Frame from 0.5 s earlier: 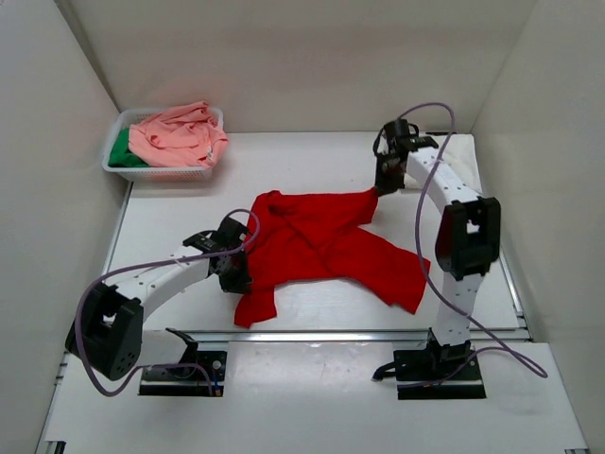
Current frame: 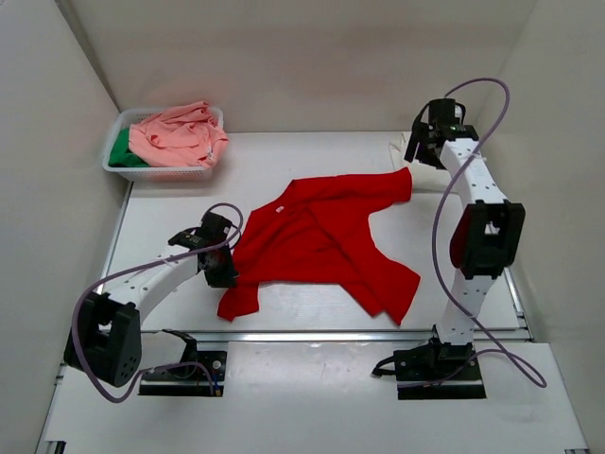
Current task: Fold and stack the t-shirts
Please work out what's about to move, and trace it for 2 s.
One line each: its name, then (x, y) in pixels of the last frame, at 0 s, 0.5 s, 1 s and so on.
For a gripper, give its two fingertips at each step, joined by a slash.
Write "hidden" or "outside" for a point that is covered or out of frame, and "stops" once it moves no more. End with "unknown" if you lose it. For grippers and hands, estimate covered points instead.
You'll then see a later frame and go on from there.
red t-shirt: (321, 242) (320, 241) (320, 242) (317, 236) (313, 229)
robot's left gripper: (233, 285)/(234, 285) (233, 278)/(240, 276) (236, 286)/(236, 286) (219, 265)/(219, 265) (207, 254)/(215, 250)
robot's right gripper: (411, 161)/(435, 166) (358, 256)/(386, 251) (381, 279)/(383, 279) (402, 187)/(406, 188) (407, 240)/(427, 241)

